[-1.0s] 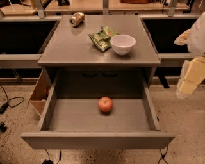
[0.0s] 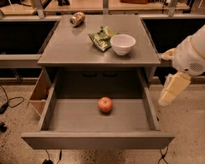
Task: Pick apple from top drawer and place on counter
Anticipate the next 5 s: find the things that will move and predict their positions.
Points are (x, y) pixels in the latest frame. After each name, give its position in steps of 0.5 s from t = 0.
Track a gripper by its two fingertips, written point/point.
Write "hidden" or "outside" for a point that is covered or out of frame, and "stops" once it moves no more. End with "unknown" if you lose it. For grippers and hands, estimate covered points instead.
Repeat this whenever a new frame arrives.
red apple: (105, 104) (105, 104) (105, 104) (105, 104) (105, 104) (105, 104) (105, 104) (104, 100) (101, 93) (90, 63) (75, 43)
robot gripper: (163, 103)/(162, 56) (138, 98)/(142, 61) (131, 97)/(137, 64) (126, 102)/(131, 69) (113, 111)/(119, 78) (108, 113)/(113, 82) (103, 114)/(108, 89) (100, 110)/(103, 93) (98, 102)/(101, 86) (88, 74)/(90, 55) (75, 55)/(76, 35)

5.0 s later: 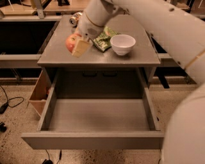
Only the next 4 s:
red apple: (75, 43) (61, 37) (59, 40) (60, 44) (60, 47) (59, 48) stops
robot gripper: (75, 55)/(76, 35) (61, 49)/(63, 31) (58, 49)/(60, 34) (57, 52)/(61, 39) (56, 54)/(60, 41) (54, 55)/(59, 41) (50, 52)/(58, 35) (46, 50)/(56, 29) (44, 38)/(54, 17)

